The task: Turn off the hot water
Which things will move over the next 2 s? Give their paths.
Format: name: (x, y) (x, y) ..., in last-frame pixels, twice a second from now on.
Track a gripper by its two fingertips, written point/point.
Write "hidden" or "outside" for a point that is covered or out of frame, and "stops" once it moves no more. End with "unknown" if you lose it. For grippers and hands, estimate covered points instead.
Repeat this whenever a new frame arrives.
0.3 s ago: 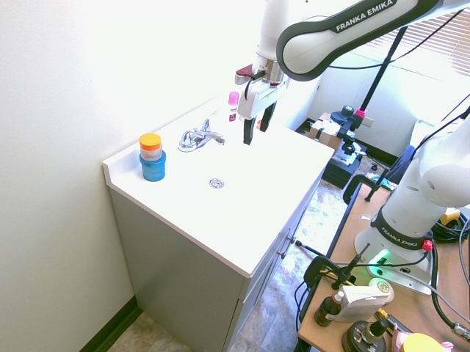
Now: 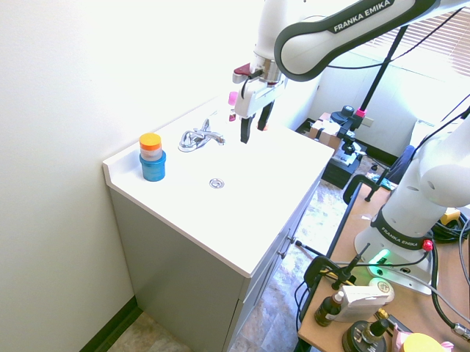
robot gripper: (244, 142)/(260, 130) (220, 134)/(240, 120) (205, 132)/(227, 118) (199, 139)/(220, 125) (190, 139)/(212, 125)

